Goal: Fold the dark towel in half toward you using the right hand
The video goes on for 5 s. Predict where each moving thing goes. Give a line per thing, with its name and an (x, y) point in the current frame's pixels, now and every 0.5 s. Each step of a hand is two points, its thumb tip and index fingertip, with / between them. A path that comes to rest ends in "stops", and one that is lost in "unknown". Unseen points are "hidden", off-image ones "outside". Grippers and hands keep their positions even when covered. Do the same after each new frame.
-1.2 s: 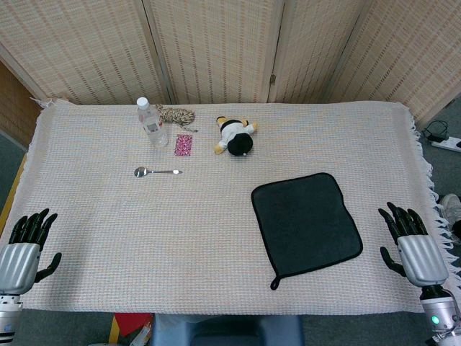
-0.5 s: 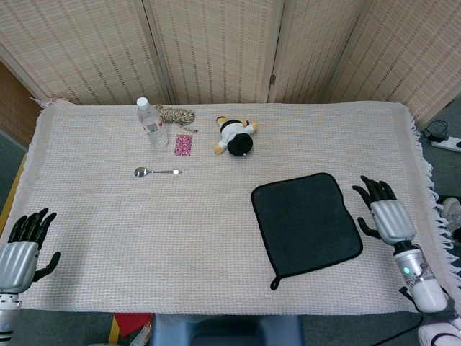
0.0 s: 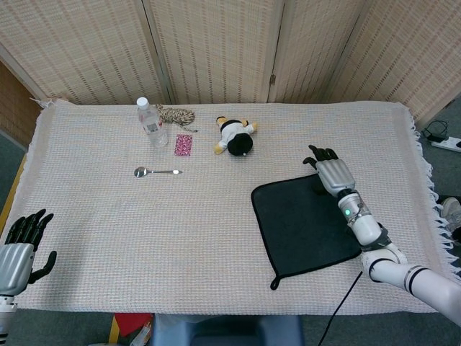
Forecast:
dark towel with yellow underside: (305, 224) (305, 224) (305, 224) (305, 224) (306, 224) (306, 224) (306, 226) (308, 230) (311, 238) (311, 244) (312, 244)
right robot hand: (313, 185)/(303, 162) (297, 184)/(290, 172) (287, 185)/(283, 178) (285, 185)/(282, 181) (288, 184)/(286, 182) (290, 185)/(288, 183) (292, 191)/(290, 189) (296, 215)/(293, 214) (301, 243)/(299, 242) (304, 260)/(301, 258) (308, 264)/(305, 261)

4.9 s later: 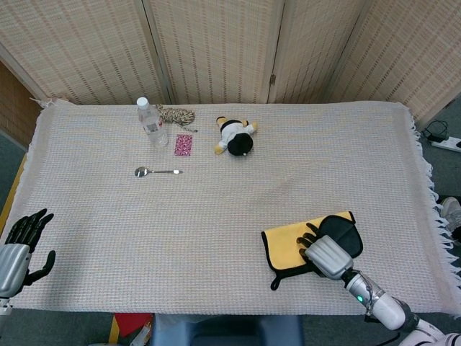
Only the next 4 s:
right robot hand: (308, 263)/(305, 261) (309, 266)/(299, 254) (312, 267)/(290, 243) (326, 229)/(319, 221) (331, 220)/(325, 214) (339, 230)/(335, 226) (357, 252)/(352, 244) (368, 259)/(359, 240) (386, 252)/(384, 219)

